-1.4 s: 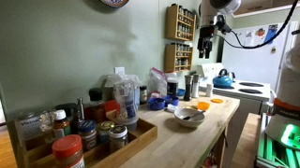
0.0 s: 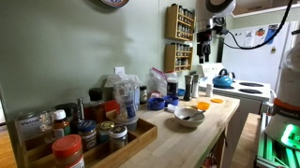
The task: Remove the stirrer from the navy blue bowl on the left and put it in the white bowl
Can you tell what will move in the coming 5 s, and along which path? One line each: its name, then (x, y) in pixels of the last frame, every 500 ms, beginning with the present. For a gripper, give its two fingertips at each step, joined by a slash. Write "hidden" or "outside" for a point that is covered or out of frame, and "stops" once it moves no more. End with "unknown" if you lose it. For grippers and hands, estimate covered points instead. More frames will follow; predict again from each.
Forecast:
metal whisk stirrer: (162, 101) (162, 101) (162, 101) (162, 101) (162, 101) (162, 101) (162, 101) (161, 101) (160, 99) (160, 94) (171, 95)
gripper: (207, 62)/(202, 63) (204, 77)/(204, 81) (197, 80)/(197, 84) (170, 76)/(167, 80) (168, 78)/(165, 82) (167, 89)/(163, 93) (167, 98)/(164, 102) (164, 102)/(162, 104) (162, 102)/(162, 103) (160, 95)/(159, 95) (177, 91)/(177, 91)

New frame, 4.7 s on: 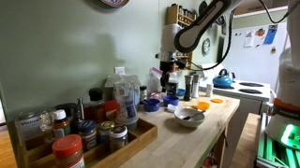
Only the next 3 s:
metal whisk stirrer: (159, 93) (177, 96) (190, 104) (196, 106) (199, 109) (201, 112) (203, 114)
gripper: (164, 91)/(163, 92) (182, 93)/(183, 93) (195, 101)/(197, 101) (204, 103)/(206, 103) (202, 103)/(204, 103) (200, 106)/(201, 106) (198, 108)/(201, 107)

